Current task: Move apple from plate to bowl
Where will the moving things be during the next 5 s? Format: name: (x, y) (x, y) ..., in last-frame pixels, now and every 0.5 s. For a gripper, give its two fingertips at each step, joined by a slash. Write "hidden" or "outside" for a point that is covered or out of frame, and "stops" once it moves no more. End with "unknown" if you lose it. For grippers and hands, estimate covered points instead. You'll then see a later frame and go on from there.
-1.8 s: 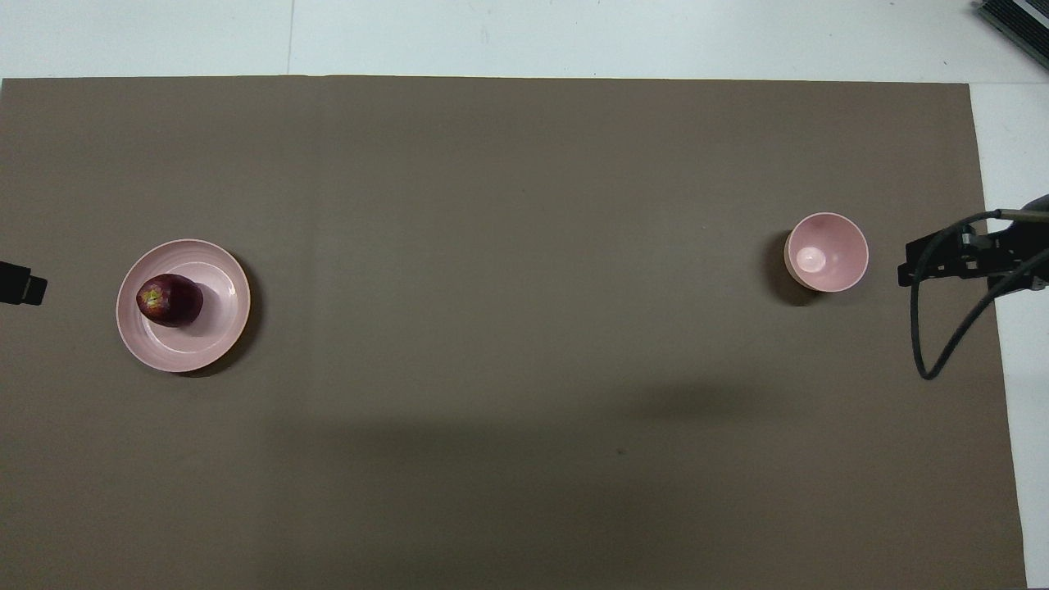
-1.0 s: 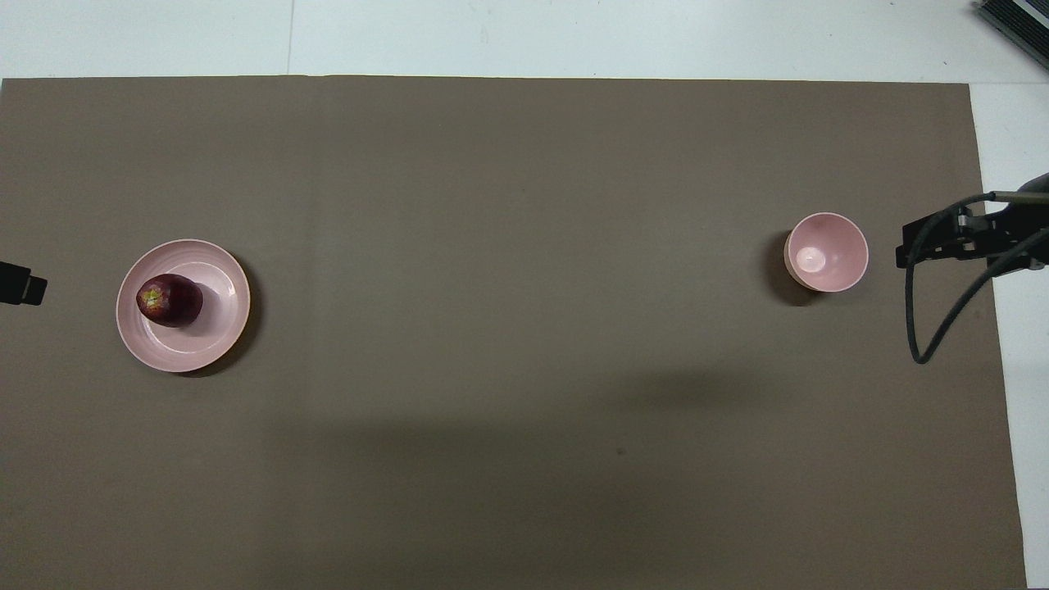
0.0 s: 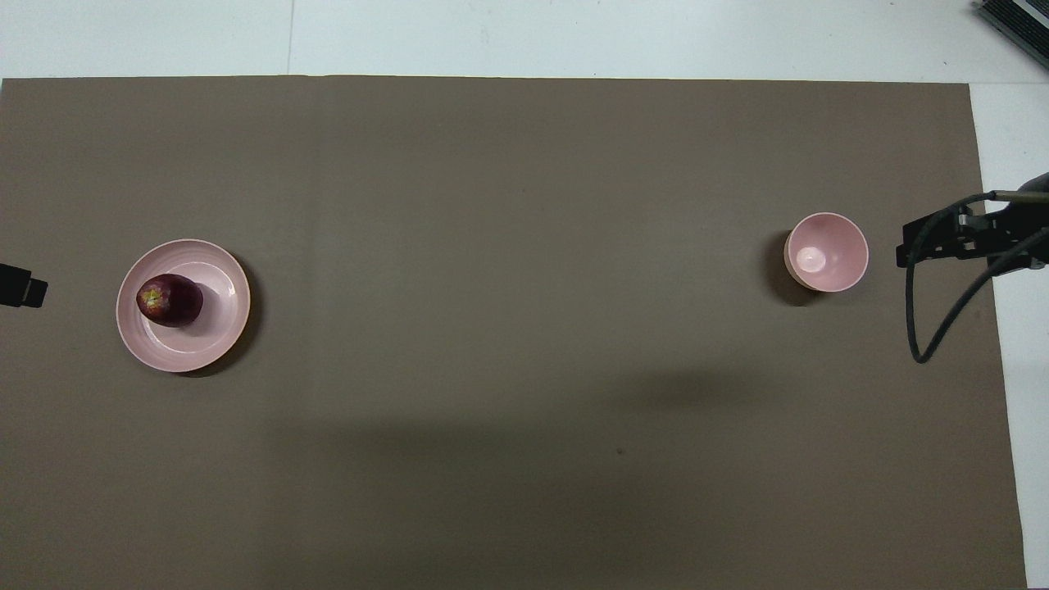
dark red apple: (169, 300) (169, 300) (169, 300) (169, 300) (169, 300) (169, 300) (169, 300) (169, 300) (175, 293) (235, 281) (363, 289)
robot's left gripper: (31, 293)/outside (31, 293)/outside (42, 275)/outside (82, 278)/outside (144, 292)/(73, 273) (177, 297)/(112, 281) (184, 284)/(122, 272) (189, 290)/(147, 281) (186, 282)/(144, 274) (255, 262)/(213, 254) (386, 270)/(348, 270)
robot's right gripper: (978, 266)/(895, 258) (979, 265)/(895, 257) (978, 266)/(894, 258) (977, 267)/(893, 259) (978, 267)/(894, 259) (973, 267)/(889, 261) (933, 280)/(854, 270) (876, 305)/(808, 270) (810, 317)/(757, 259) (756, 319)/(717, 246) (685, 318)/(658, 243)

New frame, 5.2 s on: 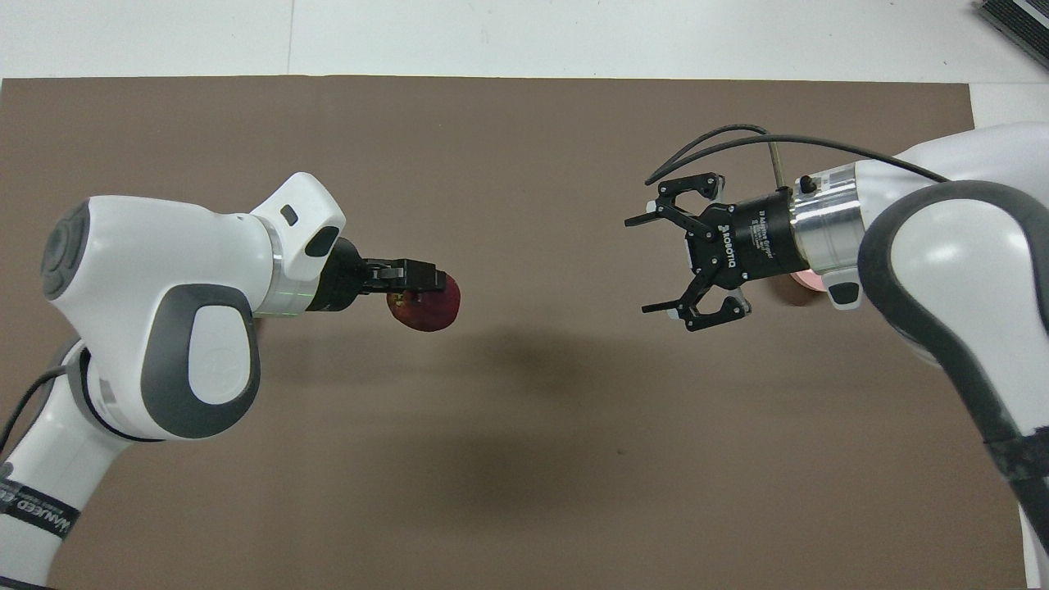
dark red apple: (425, 298) (518, 295) (531, 280) (544, 264) (551, 264) (550, 264) (548, 268) (559, 274) (649, 265) (730, 254) (796, 241)
robot's left gripper: (440, 277)/(403, 280) (529, 269)/(491, 279) (550, 250)/(513, 264) (553, 234)/(517, 250) (560, 235)/(524, 251) (561, 233)/(522, 251) (545, 234)/(488, 253) (410, 268)/(343, 268) (326, 271)/(256, 260) (281, 259)/(207, 247) (119, 251)/(27, 235)
robot's right gripper: (642, 304)/(626, 227) (587, 296)/(582, 224) (556, 296)/(555, 224) (542, 301)/(540, 227) (539, 298)/(536, 235) (540, 298)/(534, 236) (537, 300)/(532, 239) (543, 309)/(534, 248) (638, 302)/(616, 243) (732, 277)/(701, 226) (808, 251)/(764, 217)

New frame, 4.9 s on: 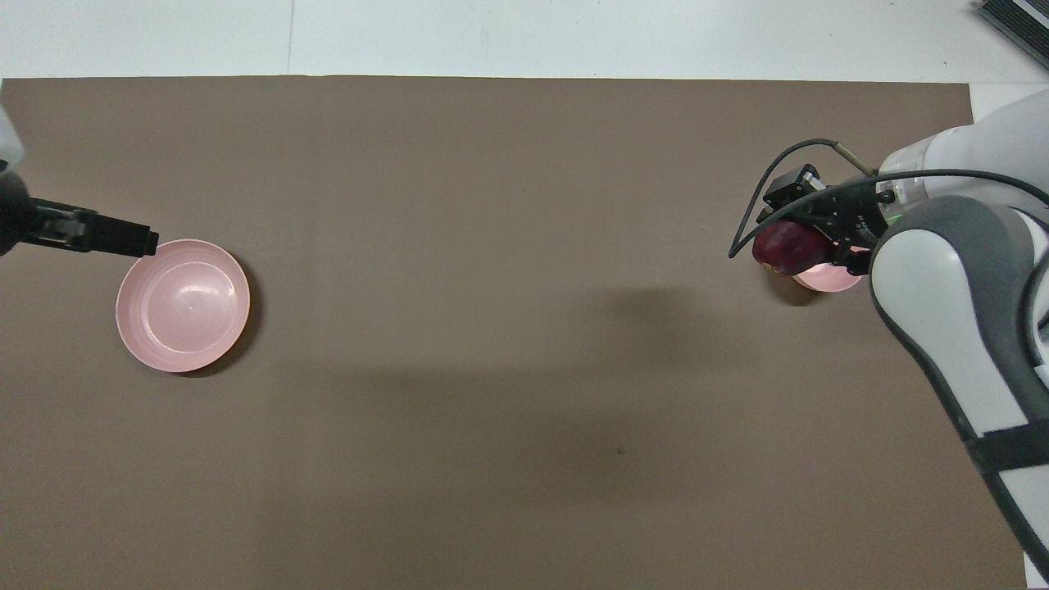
dark red apple: (792, 244) (831, 215) (864, 203) (862, 204) (848, 215) (828, 244) (822, 256) stops
robot's left gripper: (135, 245)/(45, 230) (52, 278)/outside (43, 282)/outside (42, 272)/outside (31, 280)/outside stops
robot's right gripper: (802, 255)/(759, 219) (842, 216)/(794, 195) (878, 200)/(827, 188) (872, 202)/(823, 191) (857, 210)/(808, 203) (850, 242)/(801, 234) (837, 257)/(790, 248) (840, 254)/(784, 243) (869, 235)/(808, 223) (905, 229)/(835, 221) (960, 254)/(878, 246)

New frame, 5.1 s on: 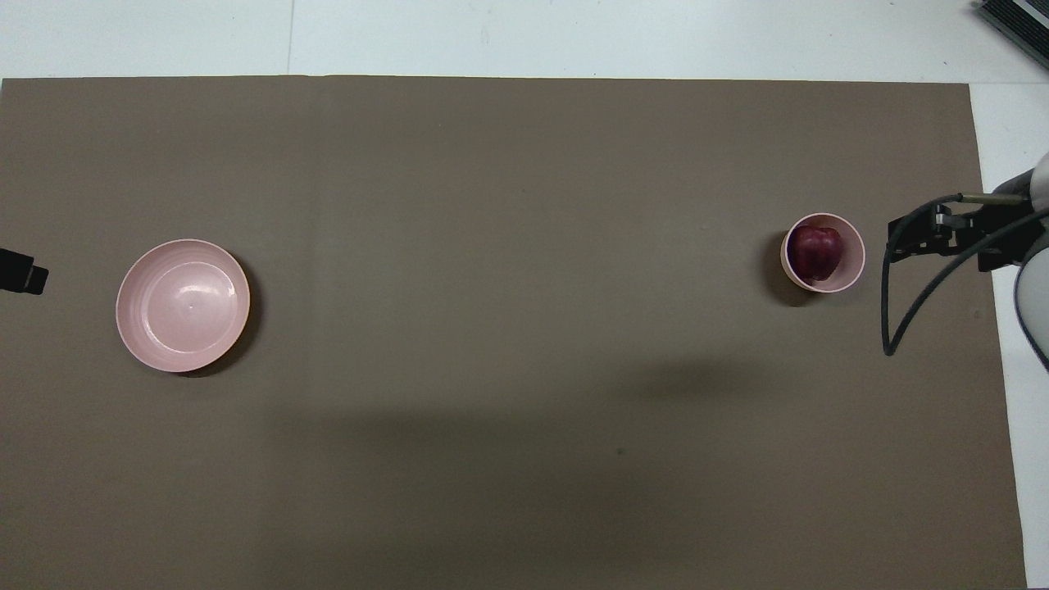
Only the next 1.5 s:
robot's right gripper: (968, 261)/(884, 252) (968, 269)/(884, 260) (968, 273)/(884, 264) (976, 289)/(890, 280)

